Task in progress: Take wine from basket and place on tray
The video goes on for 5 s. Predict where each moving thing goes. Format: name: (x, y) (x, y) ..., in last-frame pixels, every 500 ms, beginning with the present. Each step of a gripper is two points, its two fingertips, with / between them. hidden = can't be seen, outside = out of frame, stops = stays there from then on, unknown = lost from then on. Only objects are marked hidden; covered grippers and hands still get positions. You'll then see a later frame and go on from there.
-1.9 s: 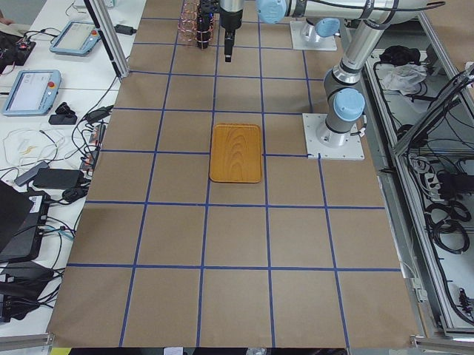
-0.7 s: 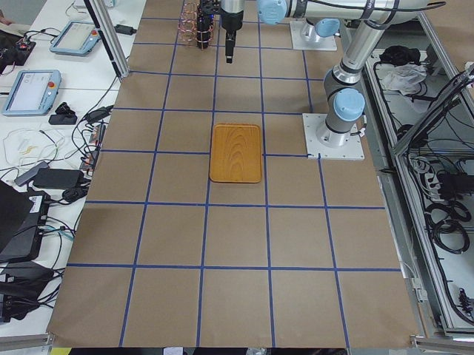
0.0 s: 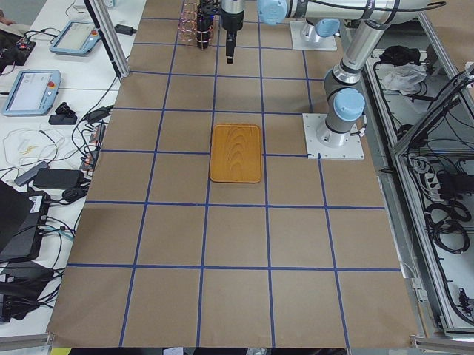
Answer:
dark wine bottle: (204, 18) (204, 18) (204, 18) (204, 17) (204, 15) hidden hidden hidden hidden hidden (220, 67)
robot's left gripper: (230, 64)/(232, 50) (230, 64)/(232, 50) (230, 64)/(231, 50) (230, 64)/(231, 50) (230, 64)/(231, 50) (230, 64)/(231, 50) (230, 64)/(231, 50) (229, 64)/(231, 50) (228, 65)/(230, 51) (224, 74)/(226, 59) (224, 75)/(226, 61)
robot's right gripper: outside outside outside (203, 2)/outside (203, 4)/outside (204, 1)/outside outside outside (229, 3)/outside (223, 31)/(225, 27) (222, 46)/(224, 42)

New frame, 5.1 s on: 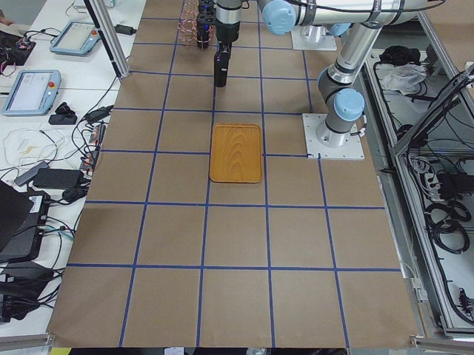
robot's left gripper: (224, 75)/(226, 61) (225, 76)/(227, 61) (226, 74)/(228, 60) (220, 57)/(225, 44) (217, 45)/(224, 33) (214, 45)/(221, 33) (212, 51)/(219, 39) (213, 56)/(219, 46) (214, 56)/(219, 49) (215, 55)/(218, 50) (215, 57)/(222, 46)
robot's right gripper: (223, 47)/(224, 43) (222, 46)/(224, 35) (214, 22)/(216, 11) outside outside stops

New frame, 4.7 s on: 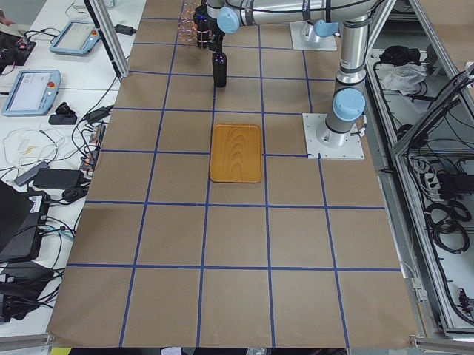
dark wine bottle: (220, 67) (220, 67) (220, 67) (218, 68) (216, 68) (213, 88) (215, 108) (224, 122) (230, 130) (235, 135) (236, 136)
robot's left gripper: (216, 56)/(219, 50) (215, 57)/(222, 45) (217, 56)/(222, 48) (221, 54)/(224, 50) (217, 52)/(219, 48) (206, 67)/(209, 63) (212, 95)/(215, 89) (225, 109)/(228, 103) (231, 121)/(234, 115) stops

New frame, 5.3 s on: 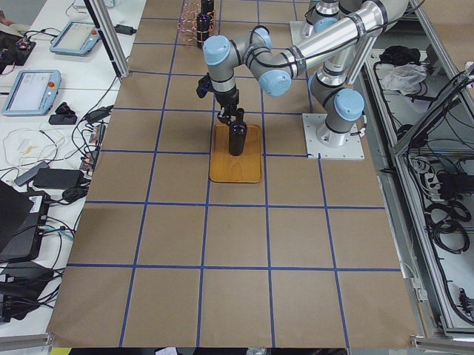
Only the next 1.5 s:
robot's left gripper: (231, 124)/(234, 118) (228, 122)/(236, 106) (228, 99)/(231, 82) (228, 67)/(229, 53)

